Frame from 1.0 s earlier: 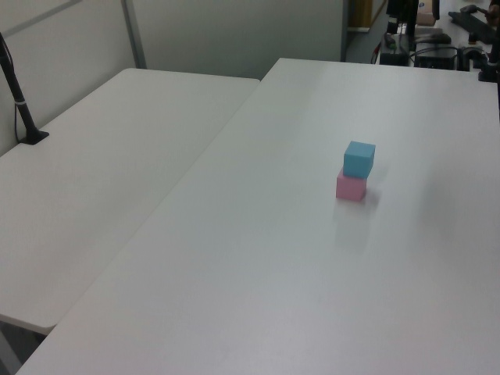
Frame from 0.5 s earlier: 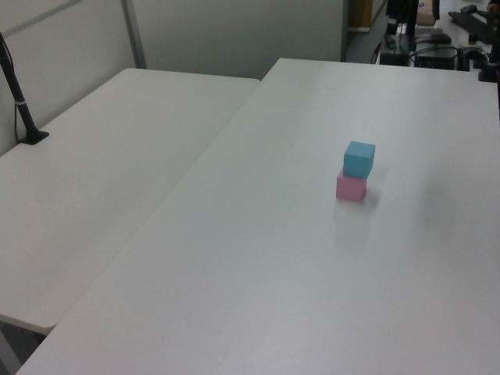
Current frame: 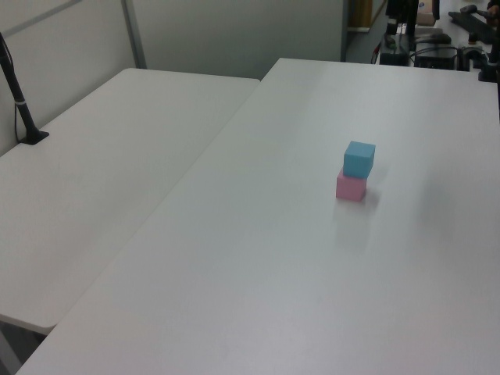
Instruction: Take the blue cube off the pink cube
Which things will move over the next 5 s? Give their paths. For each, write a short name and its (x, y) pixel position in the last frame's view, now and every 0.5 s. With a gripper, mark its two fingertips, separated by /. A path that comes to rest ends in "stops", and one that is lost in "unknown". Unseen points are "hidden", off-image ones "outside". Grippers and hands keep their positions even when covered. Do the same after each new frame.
blue cube: (359, 159) (359, 159) (359, 159) (359, 159) (359, 159) (359, 160) (361, 156) (384, 134) (406, 118) (410, 120) (410, 126)
gripper: (402, 22)/(392, 34) (400, 30)/(394, 43) (382, 71)/(373, 83) (365, 108)/(354, 122) (361, 134)/(350, 151) (366, 143)/(355, 162) (362, 157)/(353, 171) (388, 126)/(380, 141) (410, 108)/(405, 123) (414, 120)/(411, 131) (413, 121)/(407, 136)

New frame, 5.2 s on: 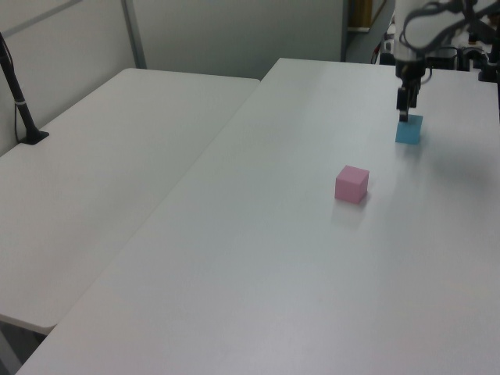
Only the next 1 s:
gripper: (412, 109)/(404, 122) (408, 35)/(394, 41) (410, 22)/(394, 29)

